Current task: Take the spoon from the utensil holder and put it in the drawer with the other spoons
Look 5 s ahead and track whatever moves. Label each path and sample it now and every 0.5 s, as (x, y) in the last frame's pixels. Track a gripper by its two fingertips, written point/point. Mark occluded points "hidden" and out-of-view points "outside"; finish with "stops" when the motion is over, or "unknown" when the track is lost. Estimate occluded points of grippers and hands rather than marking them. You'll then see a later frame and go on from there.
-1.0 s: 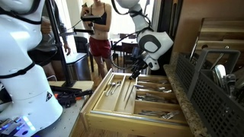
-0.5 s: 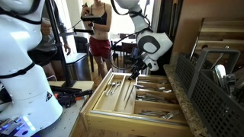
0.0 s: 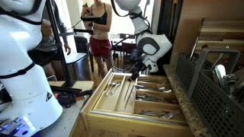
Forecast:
robot gripper: (128, 80)/(131, 81) (129, 82)/(131, 82) (129, 82)/(132, 83) (130, 82)/(132, 83) (130, 82)/(132, 83) (130, 83)/(133, 84) (131, 83)/(133, 85) (131, 85)/(132, 86) stops

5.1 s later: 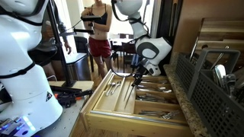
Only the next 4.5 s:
robot gripper: (132, 85)/(133, 86) (132, 85)/(134, 86) (133, 85)/(135, 86) (134, 85)/(136, 86) (135, 84)/(138, 86) stops

